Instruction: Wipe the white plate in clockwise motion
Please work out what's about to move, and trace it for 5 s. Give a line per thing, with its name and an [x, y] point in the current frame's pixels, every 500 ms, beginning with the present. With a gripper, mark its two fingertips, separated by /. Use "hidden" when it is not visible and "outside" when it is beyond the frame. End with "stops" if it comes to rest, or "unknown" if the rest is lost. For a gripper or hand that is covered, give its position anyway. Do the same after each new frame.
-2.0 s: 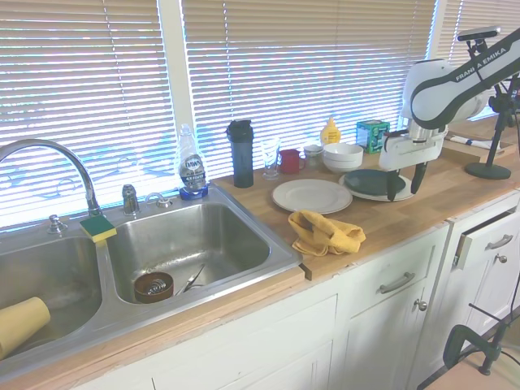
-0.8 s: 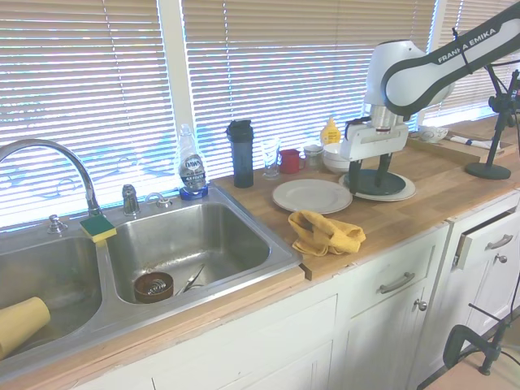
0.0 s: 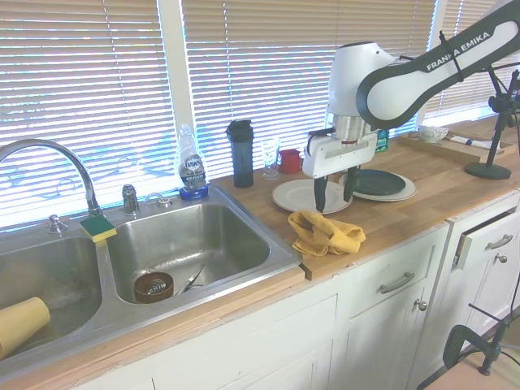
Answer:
yellow cloth: [327, 233] [327, 233] [327, 234] [327, 234] [327, 235] [327, 233] [319, 222] [316, 204] [315, 184] [313, 164] [319, 182]
gripper: [347, 197]/[325, 205] [340, 210]/[318, 223] [338, 225]/[320, 244] [333, 227]/[314, 245] [333, 231]/[316, 244] [329, 233]/[319, 240] [316, 221]/[314, 222] [301, 176]/[299, 176] [300, 151]/[298, 151] [312, 160]/[310, 160] [319, 180]/[317, 181]

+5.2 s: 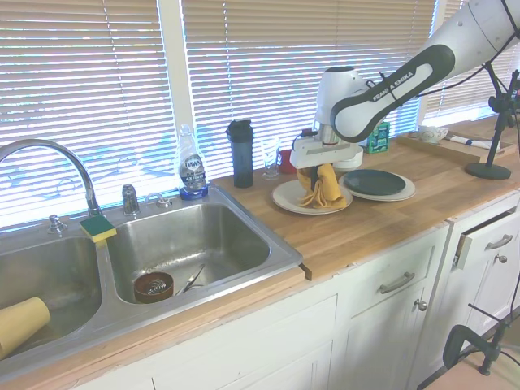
yellow cloth: [321, 188] [318, 195] [322, 190] [328, 189] [329, 193] [318, 198] [305, 195] [303, 188] [313, 188] [323, 188] [331, 189]
gripper: [320, 187]/[318, 187] [316, 197]/[314, 197] [317, 190]/[315, 190] [326, 189]/[324, 189] [326, 196]/[324, 196] [315, 201]/[312, 202] [300, 196]/[298, 196] [302, 187]/[299, 188] [309, 182]/[307, 183] [320, 181]/[318, 182] [330, 189]/[328, 189]

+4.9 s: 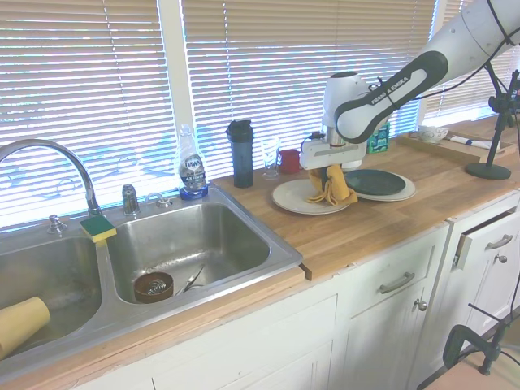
yellow cloth: [331, 188] [327, 195] [318, 200] [291, 195] [269, 194] [252, 194] [251, 195] [251, 198] [251, 199] [247, 200] [245, 199]
gripper: [330, 187]/[328, 187] [325, 198]/[323, 198] [315, 201]/[312, 201] [289, 194]/[286, 194] [259, 183]/[256, 183] [254, 196]/[252, 197] [251, 196]/[249, 197] [248, 198]/[246, 199] [251, 197]/[246, 200] [245, 198]/[231, 206] [245, 179]/[221, 191]

